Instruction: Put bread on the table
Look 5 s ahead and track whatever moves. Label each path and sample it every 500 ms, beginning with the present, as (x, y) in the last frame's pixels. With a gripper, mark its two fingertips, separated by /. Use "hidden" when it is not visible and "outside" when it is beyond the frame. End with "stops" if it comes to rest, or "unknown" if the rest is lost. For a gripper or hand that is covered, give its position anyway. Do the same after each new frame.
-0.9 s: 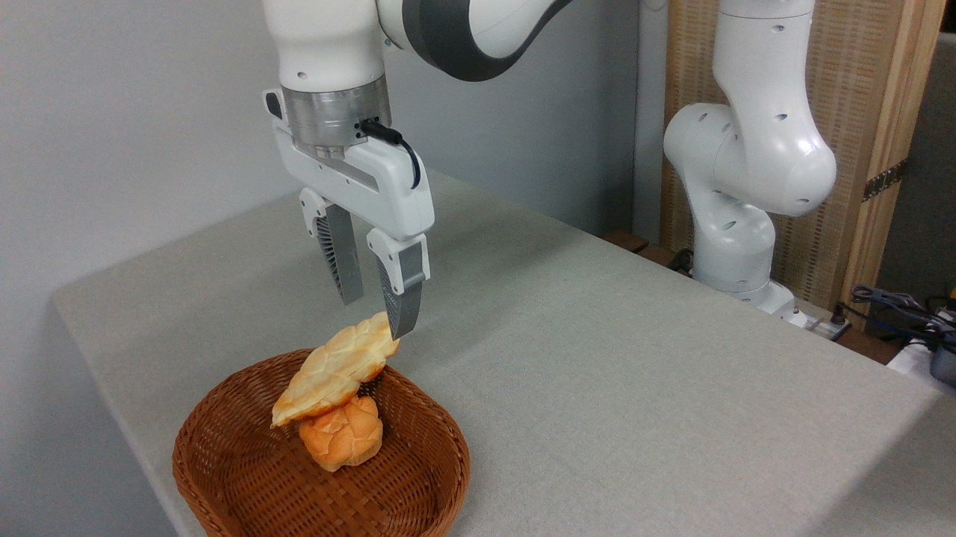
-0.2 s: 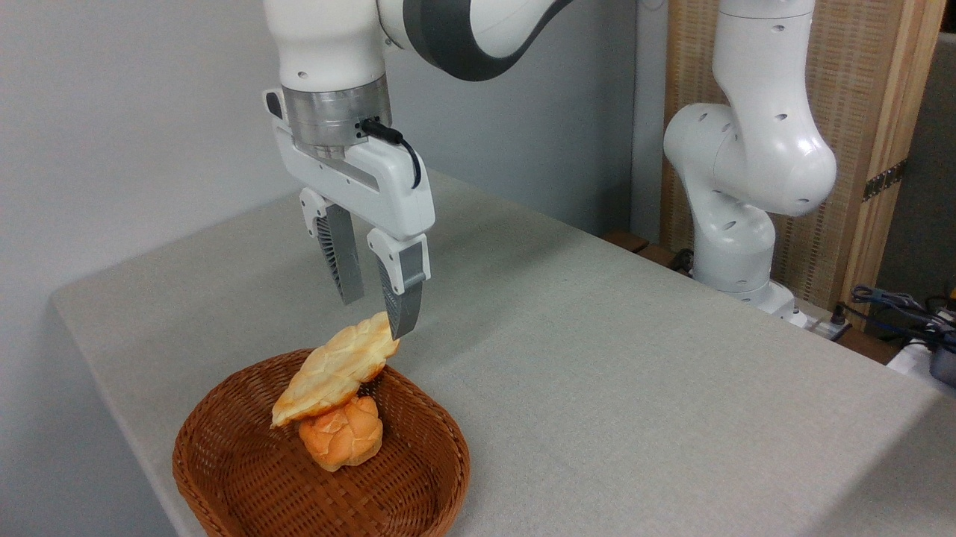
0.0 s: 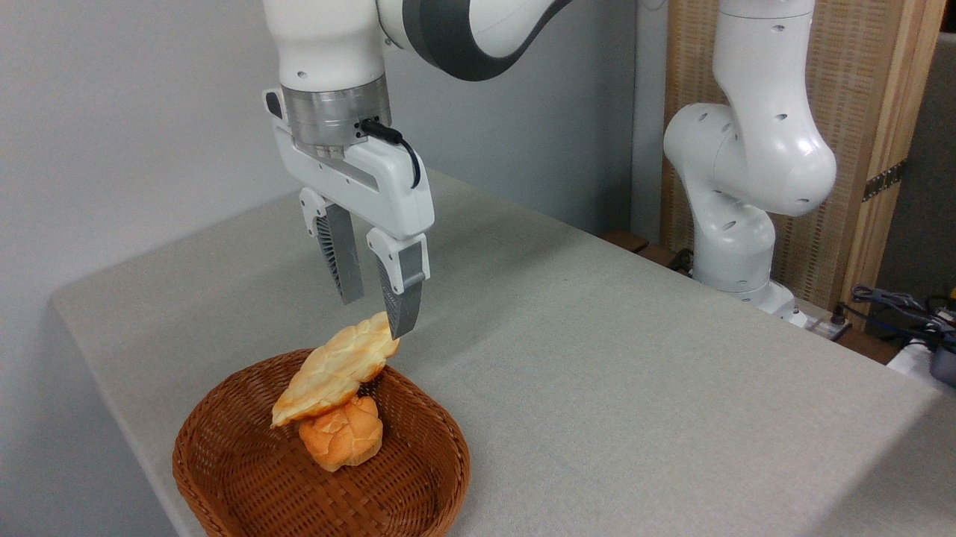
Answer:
long golden croissant bread: (338, 370) (338, 370) (338, 370) (338, 370) (338, 370) (338, 370) (339, 370) (338, 368) (362, 335) (413, 295) (425, 292)
robot gripper: (353, 301)/(402, 334) (341, 300)/(388, 334) (338, 300)/(384, 334) (320, 328)/(365, 364) (316, 345)/(359, 381) (323, 352)/(363, 387) (327, 355)/(361, 385) (330, 354)/(355, 376) (353, 322)/(377, 341) (397, 286)/(424, 304) (403, 289)/(431, 307)

